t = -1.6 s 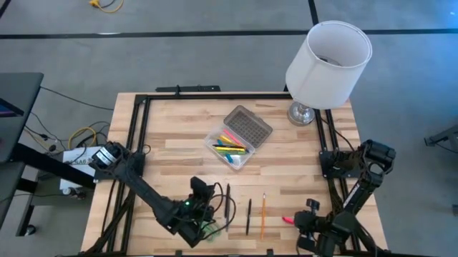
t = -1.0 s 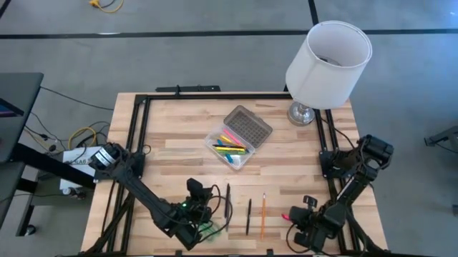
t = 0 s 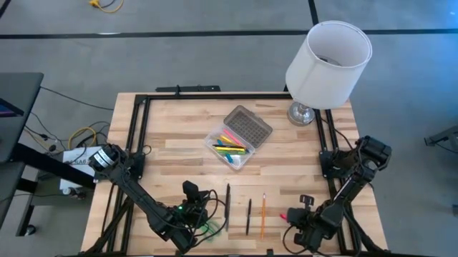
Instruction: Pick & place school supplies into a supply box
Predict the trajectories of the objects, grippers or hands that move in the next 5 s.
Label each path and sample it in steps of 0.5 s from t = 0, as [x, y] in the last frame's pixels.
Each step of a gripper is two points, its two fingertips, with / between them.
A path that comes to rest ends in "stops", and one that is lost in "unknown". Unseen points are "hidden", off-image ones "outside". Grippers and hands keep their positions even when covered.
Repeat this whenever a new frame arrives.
pink highlighter: [293, 221] [282, 211] [271, 199] [253, 175] [237, 150] [232, 141] [231, 139] stops
robot's left gripper: [209, 191]/[210, 196] [209, 192]/[210, 197] [206, 193]/[206, 198] [201, 198]/[202, 203] [198, 201]/[199, 206] [198, 201]/[199, 206] [198, 201]/[199, 206] [198, 201]/[199, 206] [194, 205]/[194, 211] [202, 223]/[200, 228] [208, 223]/[205, 228]
robot's right gripper: [292, 216]/[292, 215] [284, 208]/[284, 208] [271, 199]/[271, 198] [252, 172]/[252, 171] [236, 151]/[237, 150] [235, 141]/[235, 140] [232, 142]/[233, 141] [230, 142]/[233, 136] [235, 178]/[236, 170] [245, 203]/[244, 196] [252, 215]/[251, 208]

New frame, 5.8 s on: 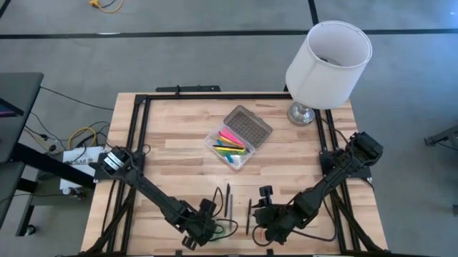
green scissors: [212, 227] [214, 229] [214, 229] [215, 227] [215, 223] [212, 211] [215, 190] [225, 166] [236, 148] stops
robot's left gripper: [209, 222]/[204, 232] [209, 222]/[203, 233] [209, 222]/[205, 230] [208, 220]/[205, 226] [205, 216]/[202, 222] [203, 207]/[201, 213] [211, 183]/[209, 188] [219, 157]/[218, 162] [231, 143]/[230, 147] stops

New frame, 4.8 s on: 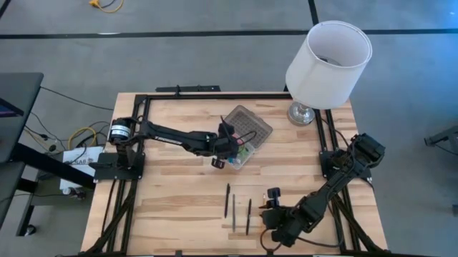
robot's left gripper: [232, 141]/[230, 148] [227, 141]/[225, 150] [220, 167]/[219, 176] [213, 187]/[212, 196] [209, 194]/[208, 204] [209, 193]/[208, 203] [209, 193]/[208, 203] [209, 193]/[209, 203] [210, 191]/[210, 200] [211, 189]/[210, 199] [211, 187]/[211, 197]
robot's right gripper: [260, 214]/[259, 208] [261, 213]/[261, 207] [263, 208]/[265, 202] [261, 203]/[264, 198] [261, 207]/[264, 202] [266, 209]/[269, 205] [268, 199]/[269, 198] [263, 187]/[264, 185] [269, 192]/[271, 186] [272, 191]/[274, 186] [273, 190]/[276, 185]

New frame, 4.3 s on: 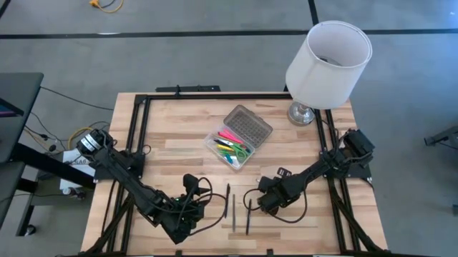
robot's left gripper: [211, 189]/[210, 199] [211, 188]/[211, 198] [211, 189]/[211, 199] [211, 189]/[210, 199] [206, 185]/[206, 195] [197, 185]/[197, 195] [189, 183]/[191, 192] [184, 182]/[187, 191] [185, 181]/[187, 190] [186, 180]/[188, 189] [202, 185]/[204, 195]
robot's right gripper: [271, 192]/[274, 187] [273, 190]/[276, 185] [272, 189]/[273, 187] [272, 188]/[272, 187] [272, 187]/[272, 186] [265, 184]/[265, 183] [245, 164]/[245, 164] [231, 139]/[231, 139] [229, 143]/[230, 142] [228, 145]/[231, 141] [233, 154]/[235, 148]

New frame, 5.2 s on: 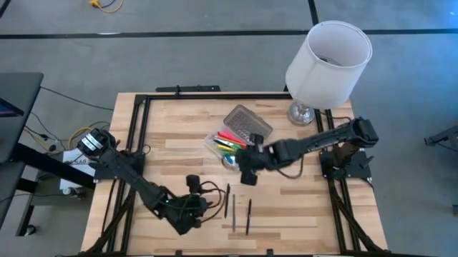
robot's left gripper: [213, 191]/[213, 201] [226, 192]/[225, 202] [233, 195]/[231, 205] [235, 198]/[232, 207] [230, 198]/[228, 207] [223, 190]/[222, 200] [220, 188]/[221, 197] [219, 189]/[220, 195] [216, 193]/[216, 196] [213, 194]/[213, 197] [212, 194]/[212, 197]
robot's right gripper: [240, 161]/[241, 155] [255, 178]/[257, 172] [267, 192]/[269, 186] [271, 196]/[273, 190] stops

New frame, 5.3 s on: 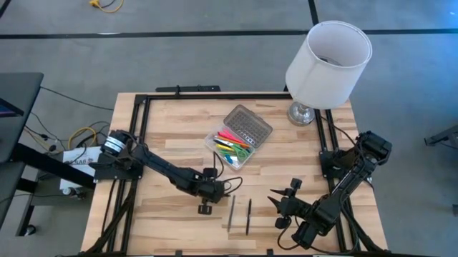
robot's left gripper: [213, 192]/[213, 194] [215, 178]/[214, 179] [225, 153]/[225, 155] [229, 144]/[228, 145] [231, 143]/[230, 147] [228, 152]/[227, 157] [221, 183]/[220, 188] [212, 199]/[212, 204] [206, 200]/[207, 205] stops
robot's right gripper: [269, 196]/[271, 190] [269, 196]/[271, 190] [269, 196]/[271, 190] [268, 196]/[271, 191] [268, 197]/[270, 191] [267, 196]/[269, 190] [255, 202]/[257, 196] [248, 202]/[250, 196] [243, 217]/[244, 211] [246, 226]/[246, 220] [256, 230]/[255, 223]

